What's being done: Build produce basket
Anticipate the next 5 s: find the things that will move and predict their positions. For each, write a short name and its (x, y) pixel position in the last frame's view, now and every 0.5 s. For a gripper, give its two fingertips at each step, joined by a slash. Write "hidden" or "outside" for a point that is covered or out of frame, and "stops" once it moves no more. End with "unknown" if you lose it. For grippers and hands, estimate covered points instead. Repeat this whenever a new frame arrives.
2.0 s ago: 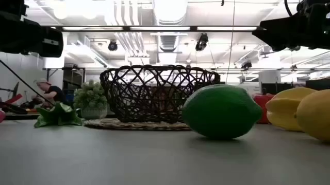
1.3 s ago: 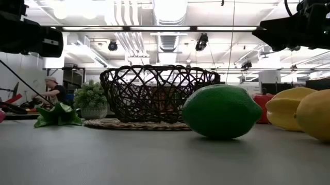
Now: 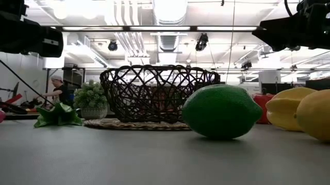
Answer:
robot's left gripper: (46, 39)/(43, 39) (46, 39)/(43, 39) (46, 39)/(43, 39) outside outside (84, 11)/(83, 10) (94, 1)/outside (105, 24)/(105, 24) (72, 70)/(71, 71) (59, 83)/(53, 84) (65, 98)/(46, 101)
robot's right gripper: (257, 35)/(250, 41) (257, 35)/(250, 41) (257, 35)/(250, 41) (257, 28)/(250, 46) stops

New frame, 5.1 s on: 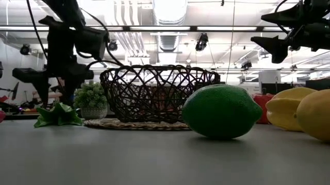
green corn cob in husk: (58, 115) (58, 115) (71, 96) (93, 66) (114, 35) (132, 35) (147, 55) (147, 64) (147, 66) (154, 77) (162, 88)
robot's left gripper: (65, 100)/(45, 103) (64, 111)/(44, 116) (57, 112)/(54, 113) (81, 79)/(81, 79) (98, 38)/(98, 38) (137, 23)/(137, 22) (144, 62)/(146, 61) (140, 69)/(146, 63) (139, 68)/(146, 61) (138, 63)/(145, 55) (132, 47)/(138, 40)

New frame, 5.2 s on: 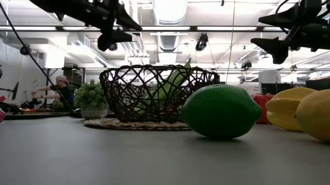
red bell pepper: (264, 108) (264, 108) (264, 108) (264, 108) (264, 108) (264, 108) (264, 108) (264, 108) (264, 106) (264, 99) (249, 81)
robot's left gripper: (136, 39)/(139, 30) (143, 22)/(143, 13) (143, 16)/(144, 8) (143, 16)/(144, 9) (143, 16)/(143, 10) (135, 8)/(137, 4) (127, 10)/(128, 6) stops
robot's right gripper: (254, 31)/(249, 48) (251, 31)/(251, 47) (233, 18)/(235, 33) (224, 36)/(231, 49) (245, 54)/(259, 60) (250, 69)/(266, 71) (257, 94)/(273, 90) (255, 95)/(271, 91) (253, 105)/(269, 101) (251, 93)/(267, 92) (251, 92)/(264, 90)

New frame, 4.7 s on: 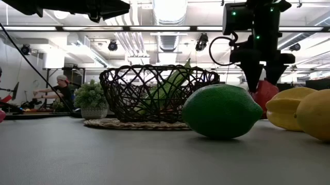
red bell pepper: (264, 96) (239, 71) (213, 46) (162, 86) (143, 102) (144, 103) (144, 103) (144, 103) (144, 103) (144, 103) (139, 102)
robot's left gripper: (127, 11)/(128, 8) (127, 12)/(128, 8) (123, 7)/(124, 2) (114, 3)/outside (116, 7)/(117, 3) (135, 11)/(133, 4) (143, 46)/(141, 41) (144, 45)/(141, 38) (148, 66)/(138, 66) (150, 85)/(140, 87) (148, 88)/(140, 89)
robot's right gripper: (251, 92)/(266, 91) (245, 85)/(256, 83) (208, 39)/(217, 43) (178, 55)/(187, 56) (172, 59)/(180, 61) (189, 31)/(192, 37) (191, 21)/(189, 29) (206, 21)/(200, 29) (216, 26)/(208, 33) stops

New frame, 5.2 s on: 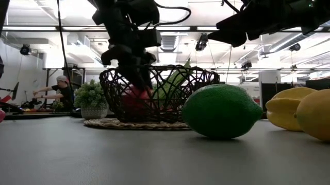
red bell pepper: (137, 102) (133, 102) (133, 102) (133, 101) (134, 99) (150, 75) (173, 34) (175, 23) (176, 27) (174, 51) (173, 75)
robot's left gripper: (148, 87)/(142, 89) (140, 79)/(133, 80) (139, 85)/(130, 86) (138, 89)/(130, 89) (138, 92)/(134, 92) (150, 62)/(149, 62) (163, 19)/(164, 18) (165, 16)/(166, 14) (164, 16)/(166, 13) (156, 25)/(161, 20) (141, 15)/(144, 8)
robot's right gripper: (215, 26)/(208, 35) (214, 28)/(208, 38) (214, 29)/(208, 39) (214, 29)/(208, 39) (214, 29)/(208, 39) (214, 29)/(208, 39) (194, 16)/(198, 29) (181, 10)/(189, 22) (178, 15)/(184, 22) (175, 38)/(182, 44) (176, 72)/(184, 75)

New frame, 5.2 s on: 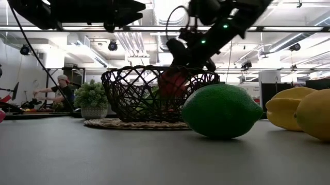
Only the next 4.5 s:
red bell pepper: (173, 84) (170, 98) (171, 101) stops
robot's left gripper: (141, 15)/(143, 8) (140, 17)/(143, 10) (140, 20)/(142, 12) (140, 21)/(142, 11) (140, 12)/outside (137, 6)/outside outside outside outside outside
robot's right gripper: (168, 75)/(177, 77) (163, 91)/(173, 91) (168, 84)/(182, 84) (180, 65)/(188, 66) (174, 79)/(174, 79) (183, 41)/(183, 41) (223, 69)/(223, 69) (225, 96)/(234, 97) (219, 113)/(232, 113) (225, 115)/(228, 115)

